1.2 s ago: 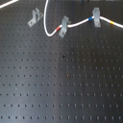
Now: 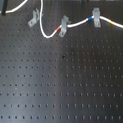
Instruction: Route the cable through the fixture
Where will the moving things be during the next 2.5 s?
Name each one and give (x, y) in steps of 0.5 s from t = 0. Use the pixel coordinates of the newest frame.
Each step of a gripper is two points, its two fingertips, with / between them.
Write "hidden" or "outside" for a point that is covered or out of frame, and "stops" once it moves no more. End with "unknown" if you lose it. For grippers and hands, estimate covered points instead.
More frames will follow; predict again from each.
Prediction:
white cable with colored bands: (52, 35) (53, 33) (53, 32) (54, 30) (57, 27) (58, 27)
robot gripper: outside (35, 2)/(37, 1) (34, 4)/(35, 2) (32, 6)/(34, 4) (30, 9)/(31, 7) (28, 11)/(30, 8)

